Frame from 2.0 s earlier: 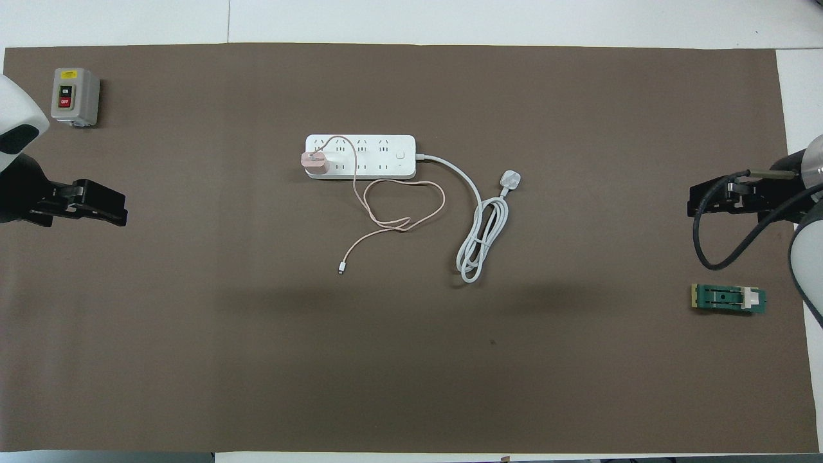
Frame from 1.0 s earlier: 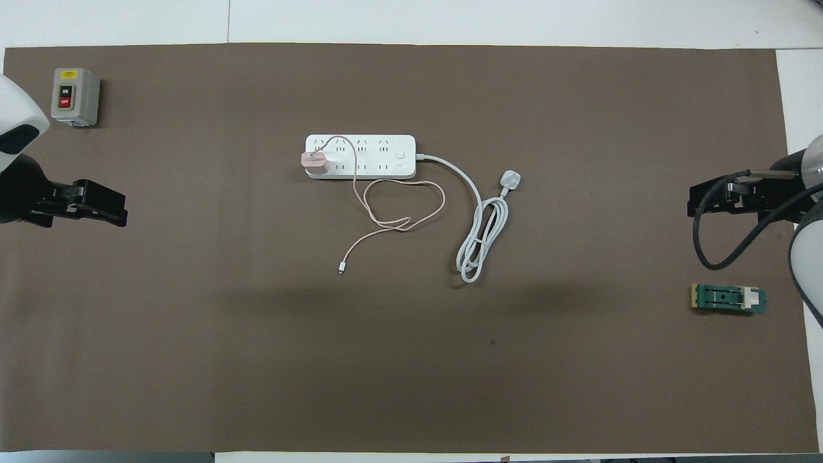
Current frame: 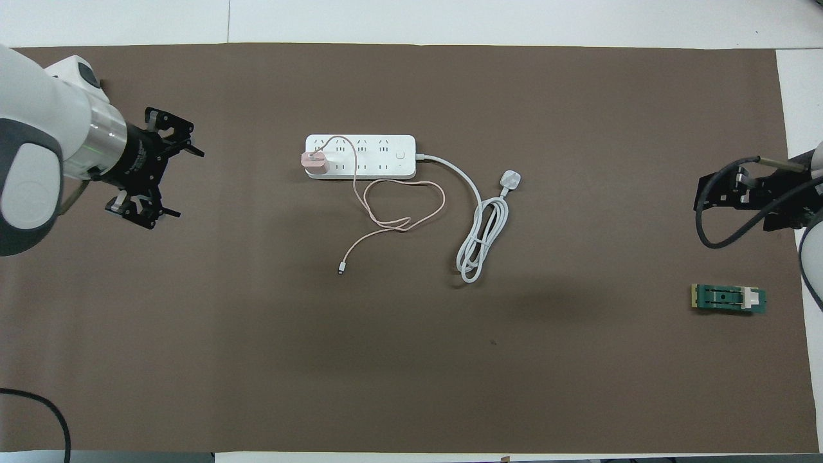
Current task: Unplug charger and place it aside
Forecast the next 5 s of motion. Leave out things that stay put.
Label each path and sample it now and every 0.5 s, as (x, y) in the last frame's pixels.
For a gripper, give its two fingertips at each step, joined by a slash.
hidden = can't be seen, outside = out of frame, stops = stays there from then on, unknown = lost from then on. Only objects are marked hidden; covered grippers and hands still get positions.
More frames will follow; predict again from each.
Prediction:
robot's left gripper: (196, 155)/(174, 210) (250, 134)/(252, 180) (285, 125)/(289, 169) (296, 126)/(301, 170) (308, 140)/(312, 183) (310, 151)/(312, 175) (312, 163)/(312, 164) stops
robot's right gripper: (765, 222)/(699, 204) (706, 225)/(670, 170) (602, 204)/(587, 147) (497, 179)/(490, 127) (445, 171)/(437, 125) (423, 176)/(414, 131) (403, 182)/(400, 140) (402, 174)/(401, 132) (398, 175)/(397, 133) stops

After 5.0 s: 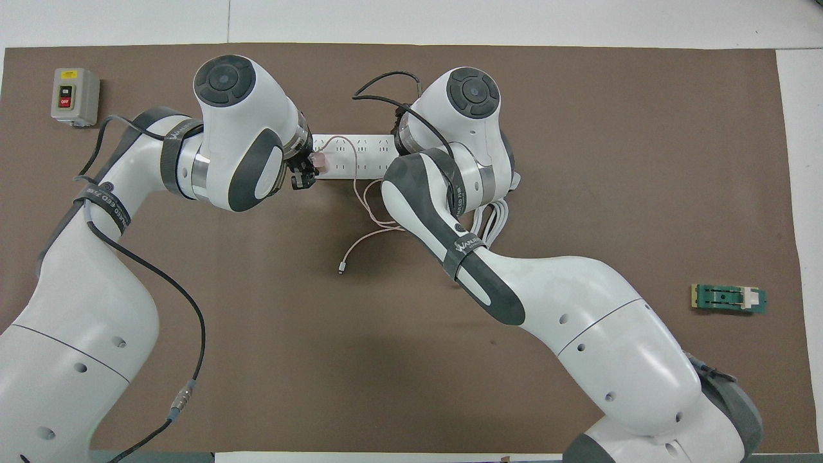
pink charger with cable: (314, 161) (314, 161) (314, 161) (314, 161) (308, 156) (243, 147) (118, 159) (53, 195) (109, 226) (133, 244) (132, 247)
robot's left gripper: (312, 163)/(312, 164) (312, 163)/(312, 164) (312, 163)/(312, 164) (312, 164)/(312, 165) (309, 162)/(309, 163) (245, 147)/(244, 148) (110, 159)/(109, 160) (18, 189)/(17, 190) (128, 225)/(125, 227) (133, 213)/(90, 245) (114, 202)/(55, 228)
robot's right gripper: (395, 178)/(394, 136) (391, 177)/(390, 134) (391, 177)/(390, 136) (391, 177)/(390, 137) (391, 177)/(390, 137) (391, 177)/(390, 136) (418, 157)/(413, 109) (517, 149)/(485, 105) (672, 181)/(614, 168) (697, 216)/(638, 216) (716, 216)/(657, 216)

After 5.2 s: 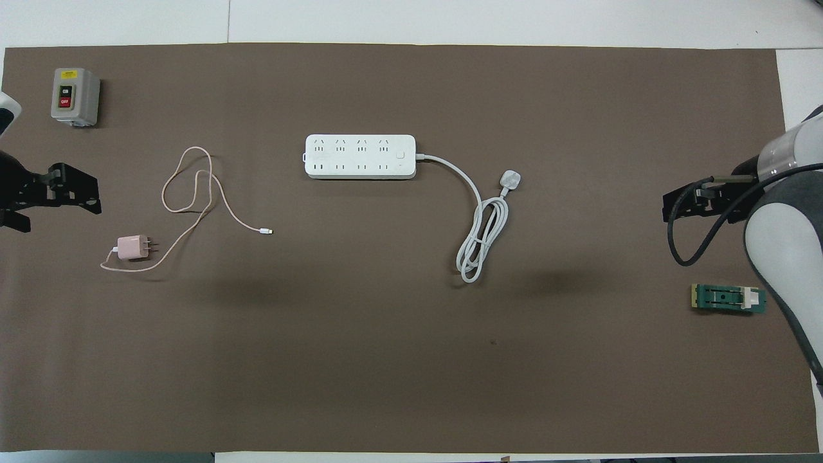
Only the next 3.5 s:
robot's left gripper: (93, 208)/(26, 225) (91, 227)/(18, 238) (99, 231)/(25, 239) (93, 223)/(20, 228) (115, 223)/(46, 227) stops
robot's right gripper: (727, 216)/(667, 215) (762, 193)/(697, 190) (766, 193)/(701, 189) (767, 187)/(701, 183) (766, 186)/(700, 185) (766, 186)/(700, 185) (784, 183)/(715, 183) (785, 184)/(715, 183)

